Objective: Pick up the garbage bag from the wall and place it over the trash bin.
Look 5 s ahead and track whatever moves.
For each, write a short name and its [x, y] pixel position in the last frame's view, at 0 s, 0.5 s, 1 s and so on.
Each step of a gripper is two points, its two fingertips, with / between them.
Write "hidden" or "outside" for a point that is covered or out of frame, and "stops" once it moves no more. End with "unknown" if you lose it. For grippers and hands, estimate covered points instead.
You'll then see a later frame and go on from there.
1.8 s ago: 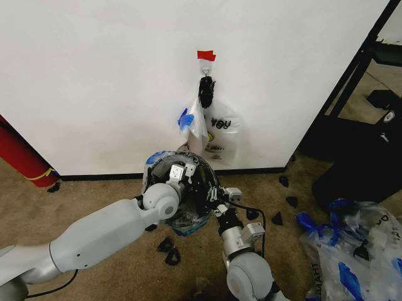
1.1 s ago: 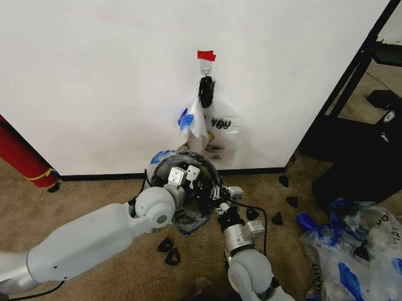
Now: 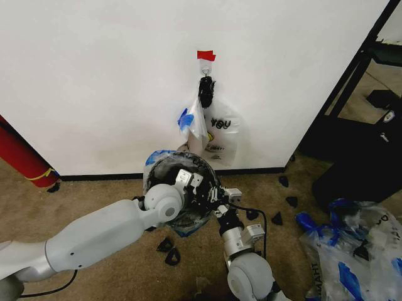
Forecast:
translucent garbage bag with blue handles: [180, 191] [188, 191] [193, 189] [194, 191] [194, 191] [193, 190] [192, 188] [191, 188] [191, 189] [192, 190] [200, 194]
small dark trash bin: [183, 193] [190, 193] [195, 190] [195, 192] [195, 192] [194, 191] [194, 190] [194, 189] [194, 190] [196, 192] [201, 195]
robot's left gripper: [203, 193]/[204, 193] [206, 194]/[206, 194] [170, 163]/[174, 165] [161, 167]/[178, 179] [150, 168]/[172, 184] [140, 166]/[162, 182] [136, 163]/[160, 179] [133, 167]/[156, 181] [142, 167]/[167, 174] [134, 164]/[160, 172] [139, 159]/[166, 166]
robot's right gripper: [210, 175]/[210, 175] [216, 176]/[216, 176] [223, 175]/[223, 175] [224, 178]/[223, 178] [222, 177]/[221, 177] [222, 175]/[222, 175] [223, 174]/[223, 174] [223, 174]/[223, 174] [224, 176]/[223, 176] [225, 179]/[225, 179] [232, 185]/[232, 184]

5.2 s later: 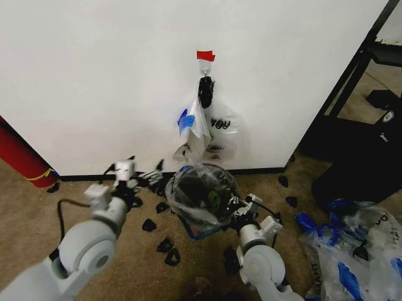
translucent garbage bag with blue handles: [200, 199] [198, 206] [196, 208] [198, 207] [199, 208] [198, 207] [197, 206] stops
small dark trash bin: [202, 200] [199, 208] stops
robot's left gripper: [139, 155]/[166, 159] [106, 172]/[134, 168] [118, 178]/[146, 175] [136, 186]/[164, 187] [171, 196]/[197, 206] [194, 210]/[217, 223] [207, 210]/[230, 222] [206, 211]/[229, 223] [209, 209]/[232, 222] [215, 212]/[236, 225] [210, 211]/[223, 219]
robot's right gripper: [233, 189]/[233, 189] [225, 198]/[221, 196] [232, 204]/[217, 198] [233, 204]/[218, 194] [235, 207]/[219, 197] [236, 205]/[220, 195] [234, 206]/[219, 195] [229, 203]/[217, 191] [233, 204]/[220, 191] stops

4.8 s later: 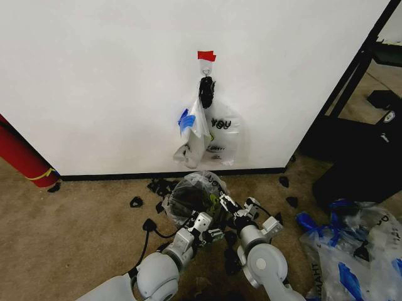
robot's left gripper: [209, 209]/[226, 221] [215, 214]/[222, 218] [223, 218]/[223, 218] [222, 217]/[224, 218] [209, 205]/[223, 215] [172, 187]/[198, 192] [139, 182]/[167, 183] [134, 184]/[163, 184] [133, 187]/[161, 184] stops
robot's right gripper: [234, 202]/[220, 190] [235, 201]/[221, 189] [233, 203]/[219, 191] [231, 200]/[216, 190] [237, 196]/[220, 187] [262, 208]/[247, 204] [248, 210]/[235, 210] [238, 207]/[230, 207] [233, 206]/[232, 206] [235, 206]/[234, 206] [234, 202]/[228, 201]

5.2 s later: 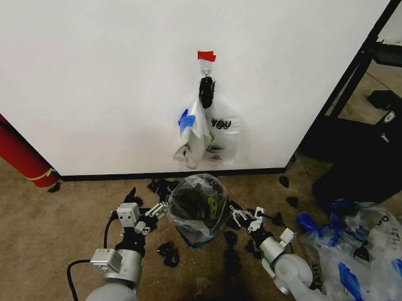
robot's left gripper: [136, 189]/[165, 187] [136, 190]/[165, 188] [136, 190]/[165, 188] [136, 192]/[165, 189] [137, 193]/[166, 191] [140, 194]/[168, 192] [140, 195]/[169, 193] [118, 187]/[149, 186] [101, 196]/[136, 196] stops
robot's right gripper: [231, 202]/[227, 201] [229, 202]/[229, 202] [231, 201]/[227, 201] [228, 201]/[228, 201] [229, 200]/[229, 200] [229, 208]/[229, 208] [230, 207]/[226, 207] [283, 189]/[264, 188] [308, 202]/[273, 204] stops

